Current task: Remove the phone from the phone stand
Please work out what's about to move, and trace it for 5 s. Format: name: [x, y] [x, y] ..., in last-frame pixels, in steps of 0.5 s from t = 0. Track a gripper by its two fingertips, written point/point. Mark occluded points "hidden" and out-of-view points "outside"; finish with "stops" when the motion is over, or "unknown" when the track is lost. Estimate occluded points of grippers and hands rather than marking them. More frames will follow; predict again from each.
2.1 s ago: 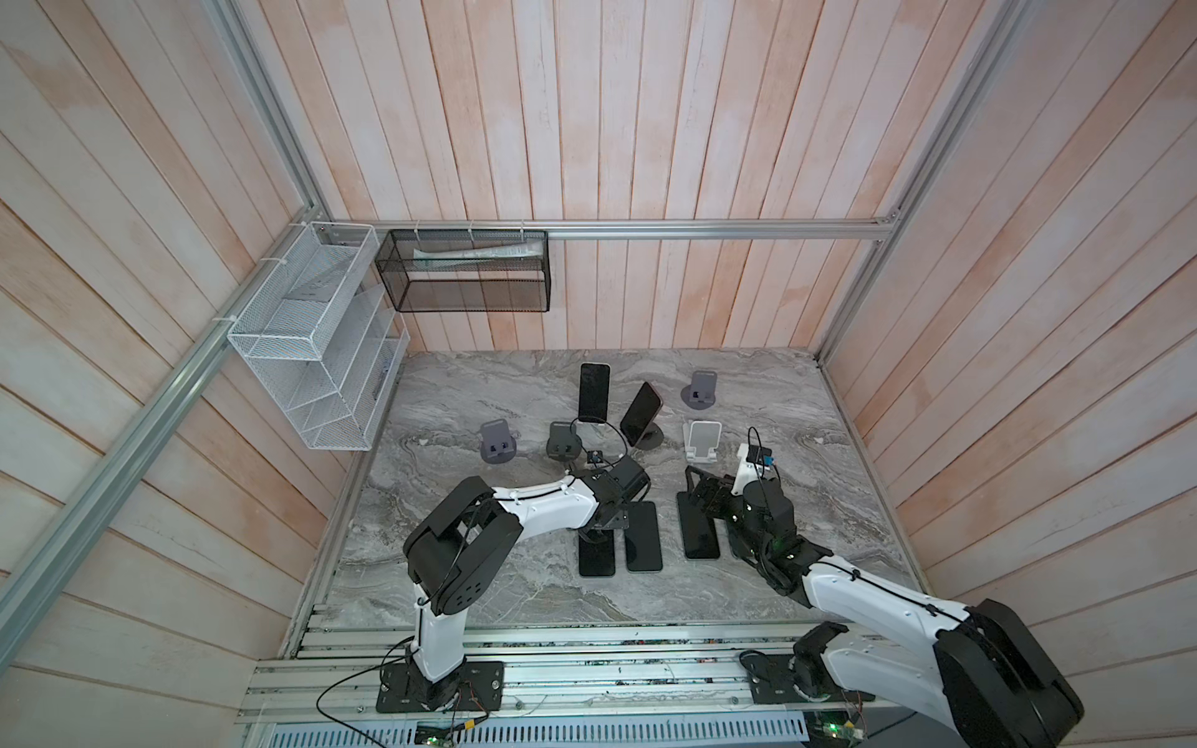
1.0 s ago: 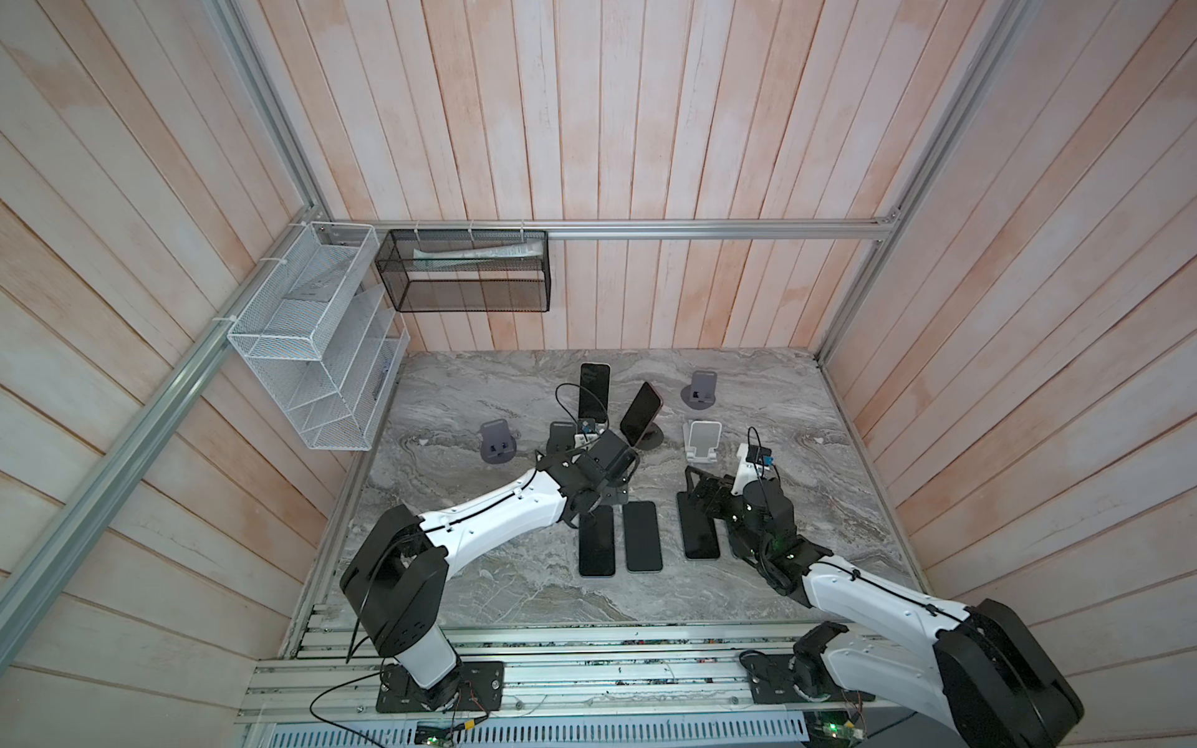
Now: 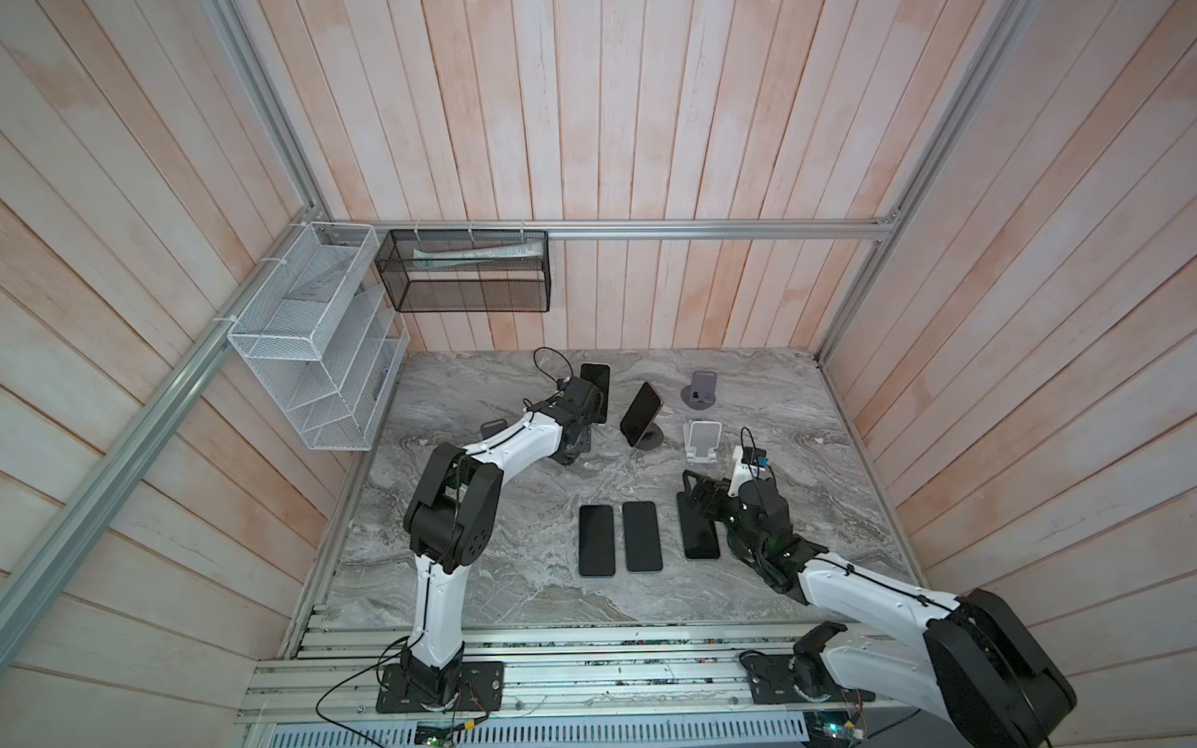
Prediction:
dark green phone stand: [563, 441] [553, 434] [537, 423] [529, 417] stops
left gripper: [557, 449]/[585, 447] [549, 438]/[574, 436] [536, 424]/[563, 422] [549, 420]/[569, 425] [590, 428]/[594, 447] [585, 413]/[580, 437] [556, 387]/[548, 411] [528, 361]/[515, 385] [520, 355]/[506, 381] stops
right gripper: [683, 471]/[688, 499] [683, 471]/[688, 499] [683, 471]/[688, 499] [685, 470]/[690, 499] [689, 468]/[694, 498] [674, 463]/[680, 492] [650, 457]/[656, 484] [626, 451]/[632, 476] [609, 434]/[609, 457] [600, 437]/[601, 464] [598, 434]/[604, 466]

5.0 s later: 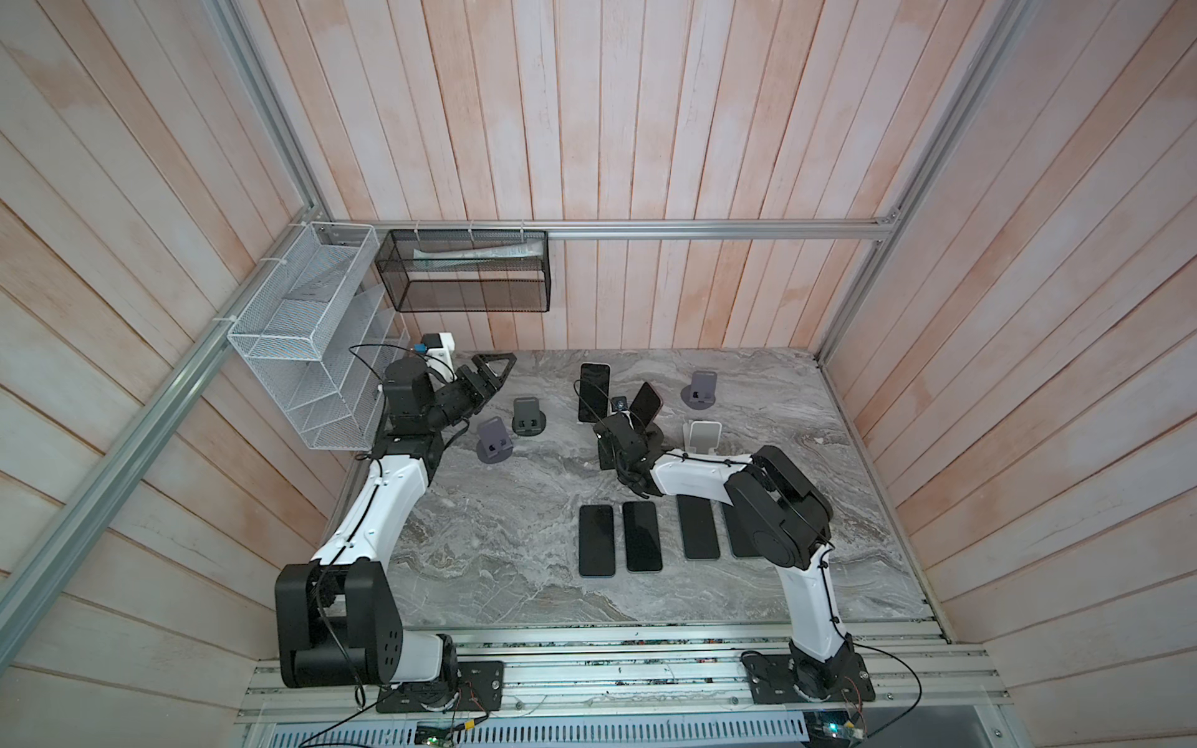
left gripper: [514, 355]/[501, 381] [514, 355]/[501, 381] [514, 355]/[501, 381] [514, 355]/[501, 381] [514, 355]/[501, 381] [514, 355]/[501, 381] [514, 357]/[501, 381] [514, 357]/[501, 381] [523, 360]/[510, 385] [534, 364]/[520, 389] [544, 368]/[531, 393]
right gripper: [598, 434]/[604, 466] [598, 432]/[604, 466] [603, 432]/[609, 466] [606, 431]/[613, 466] [613, 430]/[620, 466] [620, 428]/[627, 466] [629, 426]/[634, 466] [632, 426]/[640, 464] [632, 416]/[647, 443] [632, 402]/[657, 418] [632, 389]/[666, 393]

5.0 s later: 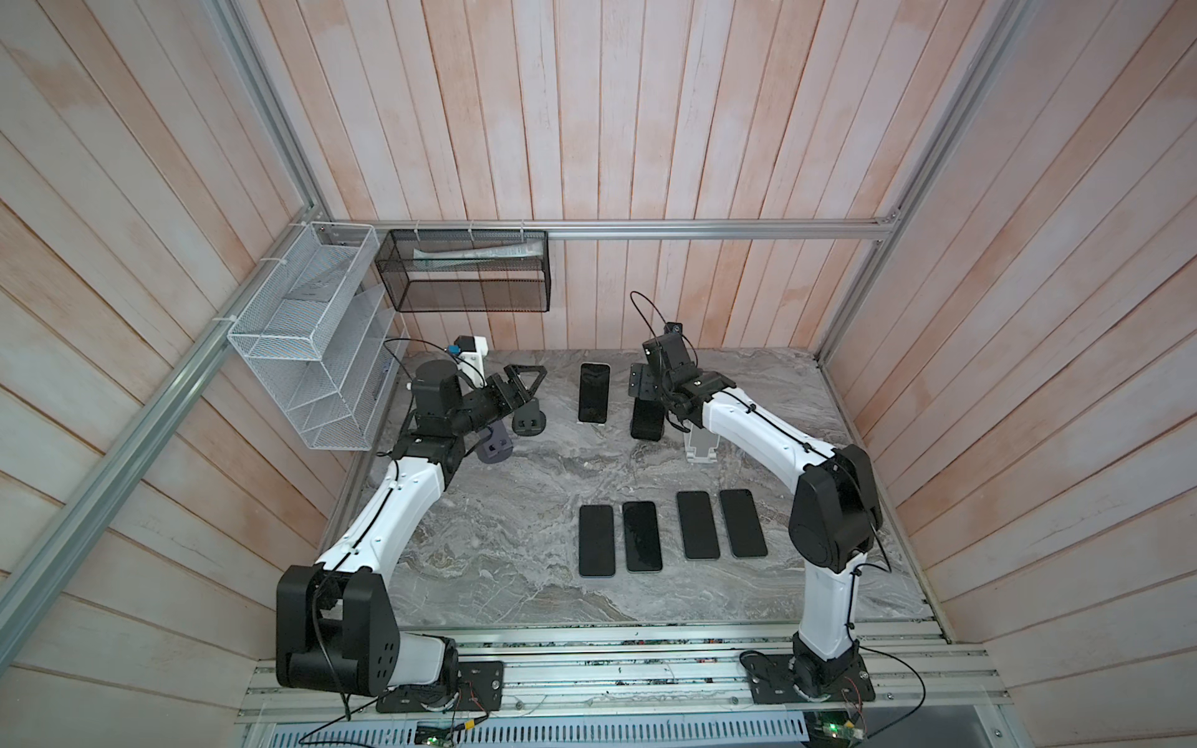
black smartphone: [649, 411] [649, 411] [649, 411] [649, 411] [649, 411] [649, 411] [649, 411] [639, 413] [618, 421] [578, 457] [553, 498]
left gripper: [544, 368]/[531, 393] [544, 368]/[531, 392] [544, 366]/[531, 390] [542, 365]/[529, 389] [541, 364]/[527, 389] [540, 363]/[527, 389] [539, 363]/[526, 387] [530, 360]/[519, 385] [509, 353]/[501, 381] [490, 350]/[484, 378] [479, 350]/[474, 379]
right gripper: [632, 389]/[666, 393] [628, 390]/[664, 394] [627, 395]/[664, 398] [627, 395]/[664, 398] [628, 395]/[664, 399] [628, 397]/[664, 400] [628, 398]/[664, 402] [615, 403]/[653, 406] [590, 415]/[629, 417] [554, 451]/[593, 452] [531, 487]/[570, 487]

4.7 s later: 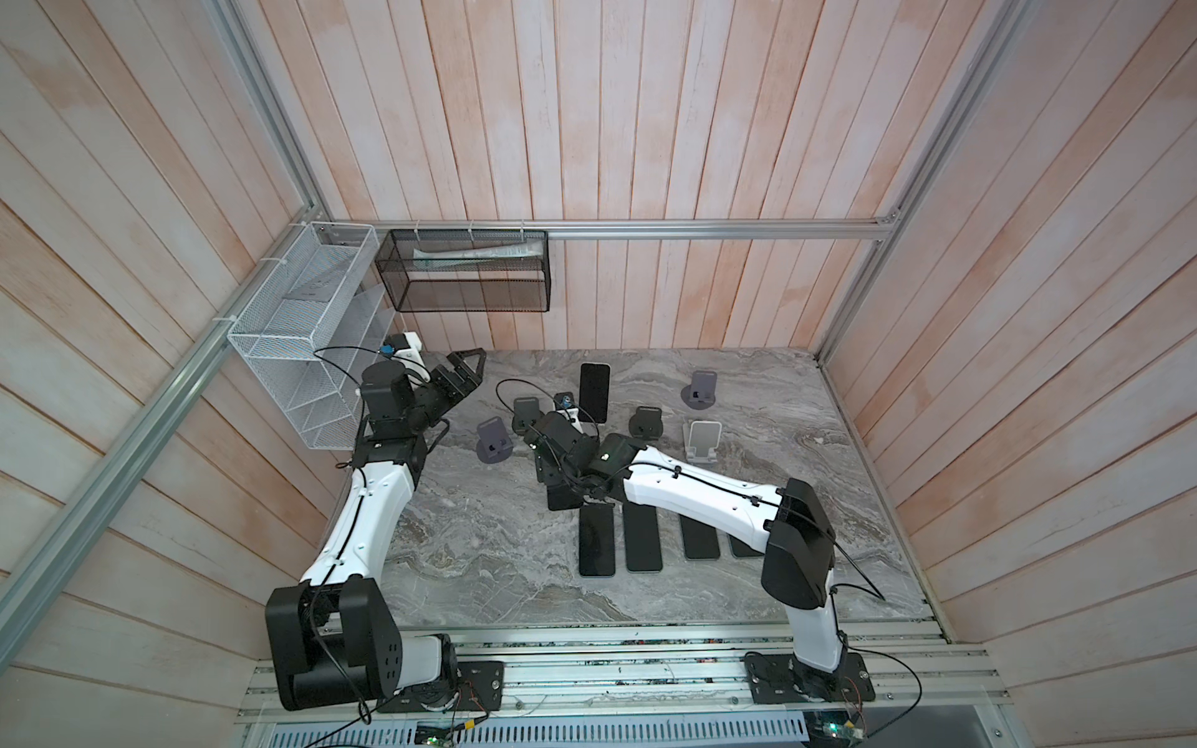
black smartphone: [561, 477] [548, 512] [545, 537] [551, 544] [544, 544] stops
left gripper: [484, 350]/[479, 378] [476, 351]/[471, 380] [471, 351]/[466, 381] [472, 352]/[467, 381] [473, 355]/[468, 383] [473, 355]/[468, 383] [482, 359]/[476, 387] [513, 362]/[504, 390] [524, 363]/[514, 391] stops
right gripper: [539, 471]/[578, 471] [526, 497]/[565, 498] [522, 518]/[562, 519] [526, 528]/[568, 528] [521, 531]/[562, 531] [518, 531]/[561, 531] [513, 530]/[561, 531] [533, 500]/[570, 502] [578, 443]/[606, 445] stops

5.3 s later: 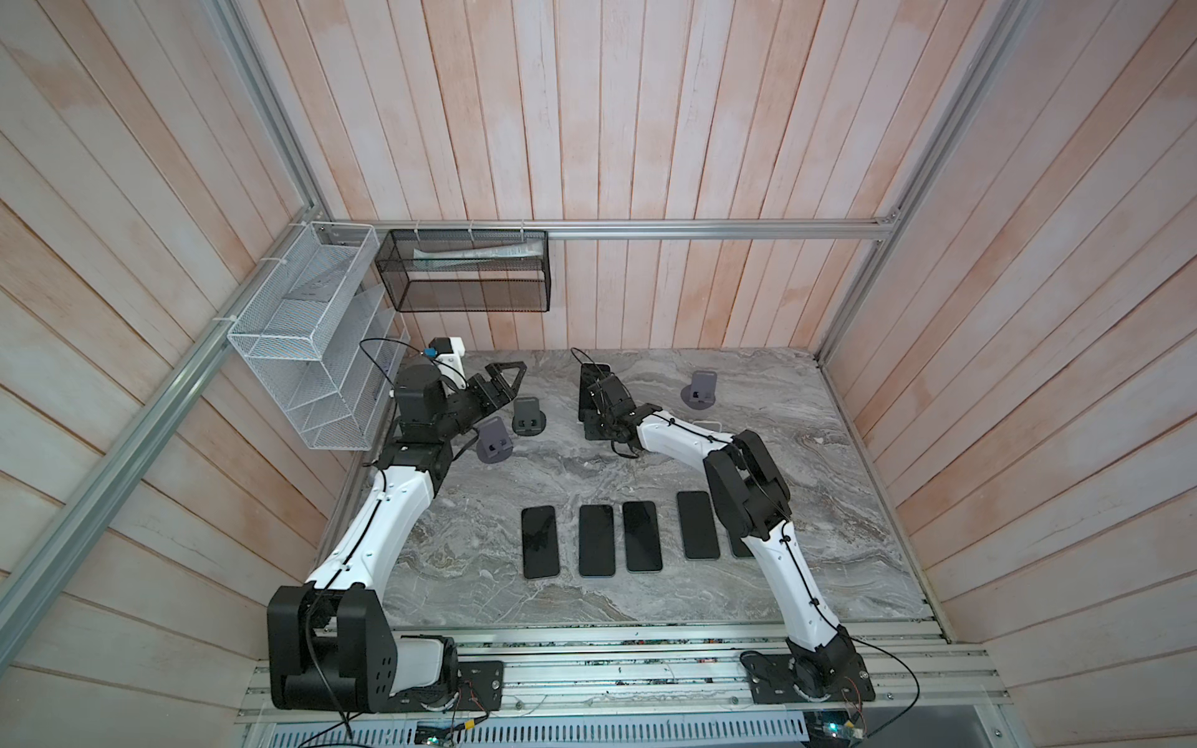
left gripper: [524, 363]/[514, 391] [526, 365]/[514, 391] [536, 356]/[533, 379] [588, 358]/[612, 358] [598, 377]/[629, 379] [598, 385]/[630, 385] [598, 390]/[630, 389] [595, 392]/[626, 391] [588, 394]/[620, 395] [580, 393]/[614, 395] [572, 402]/[607, 404]
right gripper: [585, 436]/[612, 438] [589, 438]/[613, 439] [630, 406]/[635, 433] [712, 436]/[716, 466] [715, 436]/[719, 468] [711, 438]/[715, 470] [708, 440]/[712, 472] [708, 441]/[711, 473] [707, 442]/[711, 474] [703, 445]/[708, 477] [698, 447]/[704, 479]

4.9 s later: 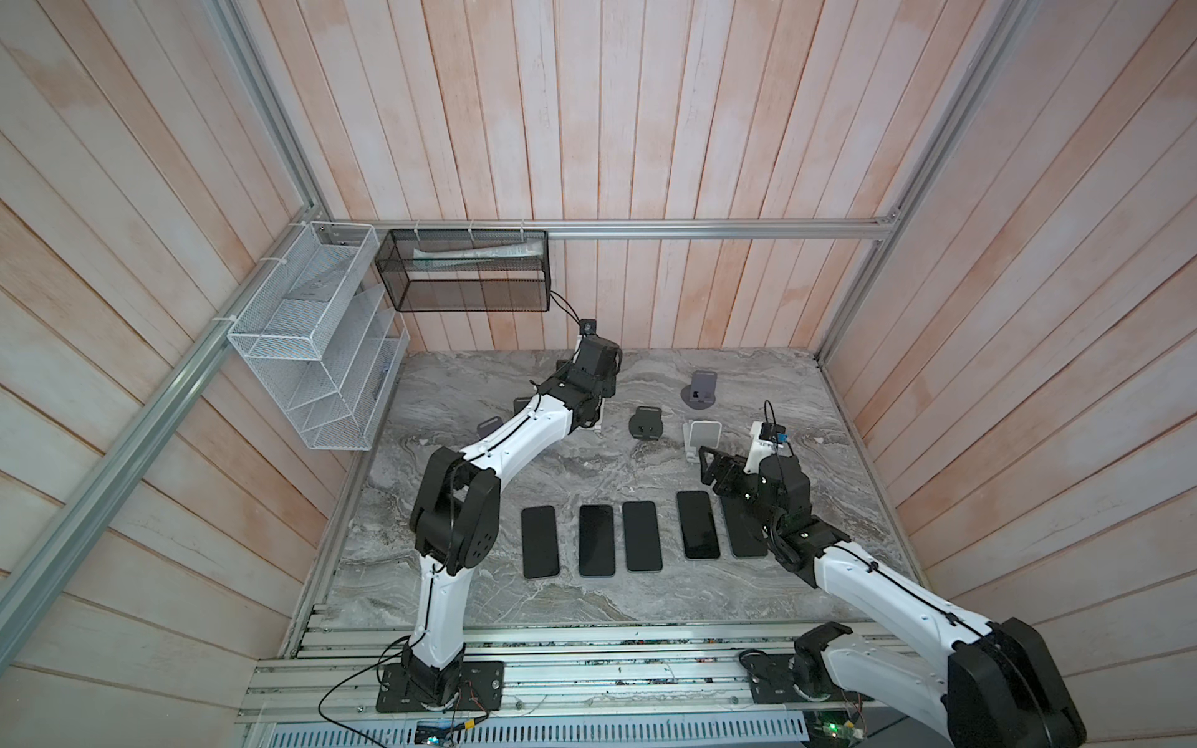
black smartphone: [587, 395] [571, 445] [561, 473] stops
left gripper: [574, 393]/[610, 395] [561, 438]/[598, 440] [554, 462]/[589, 464] [552, 465]/[588, 467] [550, 467]/[586, 469] [551, 466]/[588, 468] [552, 466]/[591, 467] [555, 454]/[595, 456] [549, 437]/[584, 439] [515, 435]/[546, 439] [476, 456]/[528, 459]

